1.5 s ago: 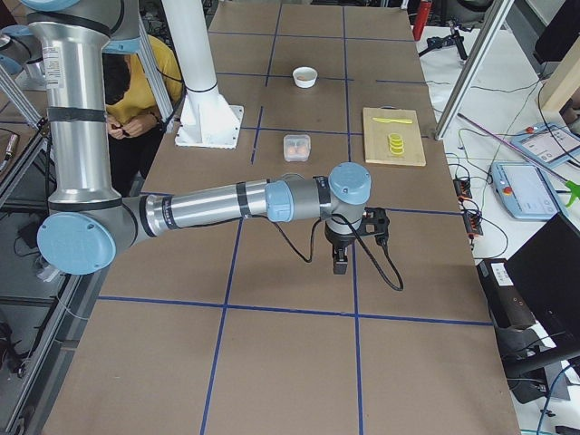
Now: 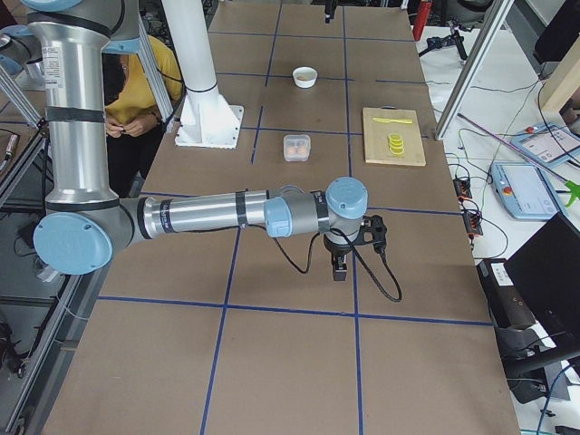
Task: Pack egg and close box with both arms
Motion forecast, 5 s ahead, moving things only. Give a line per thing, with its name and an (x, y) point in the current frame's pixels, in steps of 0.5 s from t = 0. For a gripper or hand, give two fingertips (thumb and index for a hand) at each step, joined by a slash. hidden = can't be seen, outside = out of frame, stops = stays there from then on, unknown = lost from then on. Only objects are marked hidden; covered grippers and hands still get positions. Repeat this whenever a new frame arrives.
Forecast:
hand on the left: (121, 128)/(120, 136) (121, 128)/(120, 136) (122, 128)/(120, 136) (124, 129)/(122, 137) (126, 130)/(123, 139) (127, 132)/(123, 141) (128, 134)/(122, 143) (127, 138)/(122, 147) (124, 147)/(122, 155) (121, 156)/(121, 164) (122, 158)/(121, 166)
hand on the right: (124, 126)/(122, 132) (124, 126)/(122, 132) (124, 126)/(122, 132) (126, 128)/(124, 134) (128, 129)/(125, 136) (127, 130)/(126, 136) (127, 131)/(126, 137) (128, 133)/(127, 139) (126, 141)/(124, 148) (123, 149)/(122, 158) (125, 152)/(123, 161)
robot's left gripper: (326, 14)/(322, 18) (323, 36)/(318, 42) (315, 49)/(310, 54) (306, 62)/(301, 66) (302, 68)/(297, 71) (300, 70)/(294, 74) (299, 72)/(294, 76) (297, 75)/(292, 78) (297, 76)/(293, 79) (298, 76)/(294, 79) (298, 71)/(294, 73)

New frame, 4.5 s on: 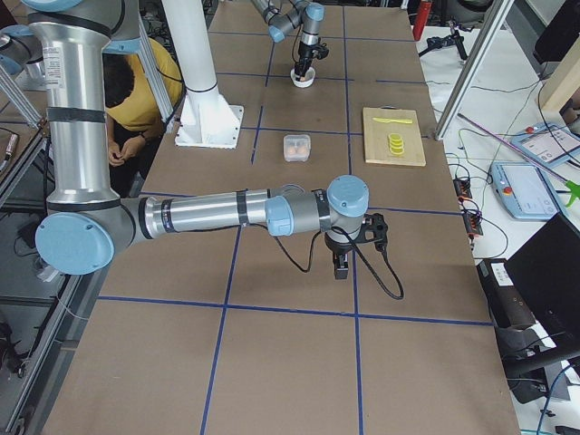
brown egg: (302, 79) (303, 76) (308, 75) (312, 74) (307, 93) (299, 117) (299, 125) (298, 133) (297, 137) stops
hand on the left: (121, 156)/(121, 164) (122, 158)/(121, 167) (131, 144)/(130, 152) (141, 127)/(140, 135) (142, 120)/(140, 128) (139, 117)/(136, 125) (133, 128)/(130, 136) (127, 139)/(124, 148) stops
hand on the right: (123, 150)/(121, 158) (125, 152)/(123, 161) (124, 148)/(121, 157) (123, 144)/(119, 153) (122, 140)/(119, 149) (123, 138)/(119, 146) (125, 140)/(121, 148) stops
robot's left gripper: (298, 76)/(294, 79) (299, 70)/(294, 73) (301, 65)/(297, 68) (308, 67)/(303, 69) (304, 88)/(301, 90) (296, 115)/(292, 118) (297, 131)/(293, 134) (298, 132)/(294, 136) (292, 135)/(288, 139) stops

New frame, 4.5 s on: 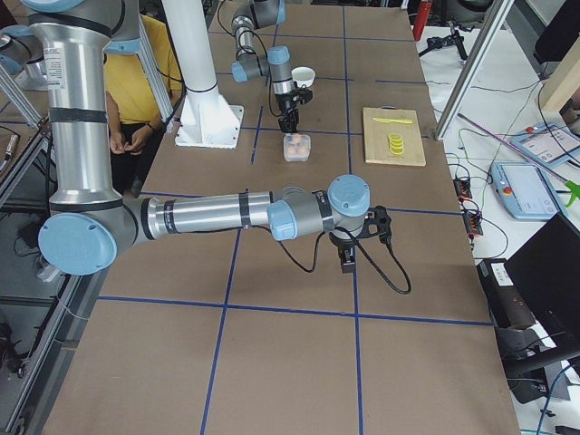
robot's left gripper: (293, 135)/(288, 139) (293, 135)/(289, 139) (294, 133)/(288, 139) (294, 130)/(287, 138) (302, 117)/(294, 124) (321, 100)/(313, 107) (342, 80)/(334, 86) (347, 72)/(339, 79) (348, 71)/(339, 78) (345, 67)/(336, 74) (338, 53)/(328, 59)
robot's right gripper: (339, 236)/(344, 265) (339, 236)/(344, 265) (339, 235)/(344, 265) (339, 235)/(344, 265) (342, 223)/(345, 251) (335, 192)/(333, 217) (312, 171)/(308, 193) (299, 149)/(295, 170) (299, 128)/(294, 147) (301, 133)/(295, 153) (313, 154)/(307, 175)

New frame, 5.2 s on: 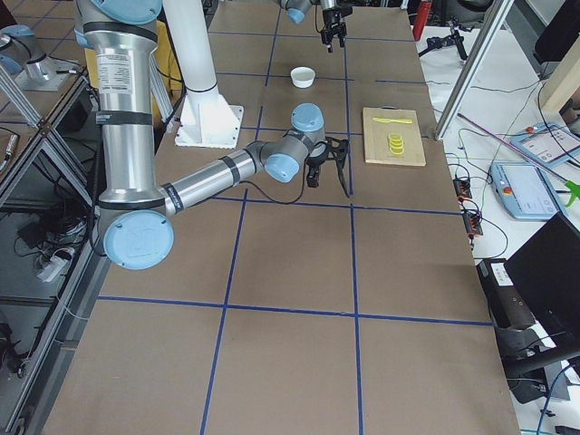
robot's left gripper: (338, 42)/(327, 48) (345, 12)/(333, 18) outside outside outside outside outside stops
robot's right gripper: (320, 163)/(315, 186) (337, 198)/(336, 225) (343, 223)/(344, 252) (341, 236)/(345, 266) (337, 239)/(345, 269) (342, 233)/(350, 262) (347, 234)/(354, 263) (347, 236)/(354, 265) stops

